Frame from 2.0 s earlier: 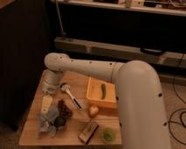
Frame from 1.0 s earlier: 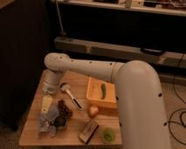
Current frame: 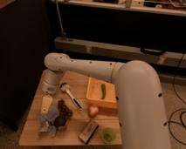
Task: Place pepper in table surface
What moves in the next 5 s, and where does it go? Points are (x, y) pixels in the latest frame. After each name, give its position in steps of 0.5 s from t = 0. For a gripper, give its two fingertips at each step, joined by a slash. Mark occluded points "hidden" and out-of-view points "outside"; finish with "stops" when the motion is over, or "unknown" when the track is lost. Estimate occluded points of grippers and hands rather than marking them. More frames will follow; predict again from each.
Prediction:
robot's right gripper: (42, 114)/(42, 98) (46, 107)/(49, 91) (61, 87)/(68, 73) (83, 84)/(93, 71) (91, 85)/(103, 72) (84, 88)/(99, 74) (86, 82)/(103, 71) (90, 76)/(108, 69) (94, 83)/(112, 79) (96, 88)/(113, 87) (97, 88)/(114, 86)

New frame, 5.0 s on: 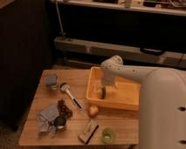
green chili pepper: (103, 91) (103, 91) (104, 91) (105, 91) (105, 92) (107, 91) (102, 83) (92, 84) (100, 104) (112, 128) (125, 133)
robot's right gripper: (97, 88)/(114, 86) (95, 88)/(112, 86) (94, 90)/(111, 87) (97, 91)/(111, 89) (103, 90)/(106, 90) (105, 89)/(106, 88) (101, 79)/(102, 79) (89, 76)/(90, 76) (92, 95)/(93, 94) (108, 118)/(109, 117) (126, 130)/(128, 130)

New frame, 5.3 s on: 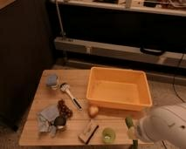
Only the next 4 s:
green chili pepper: (132, 133) (135, 129) (137, 124) (139, 117) (136, 115) (133, 117) (131, 119) (129, 121) (128, 123)
robot's right gripper: (133, 131)/(135, 130) (139, 126)/(140, 126) (138, 121)/(139, 120) (138, 114)/(139, 114) (136, 111)/(137, 111) (132, 114)/(134, 114) (131, 116)/(132, 116) (126, 118)/(135, 118) (121, 120)/(136, 120)

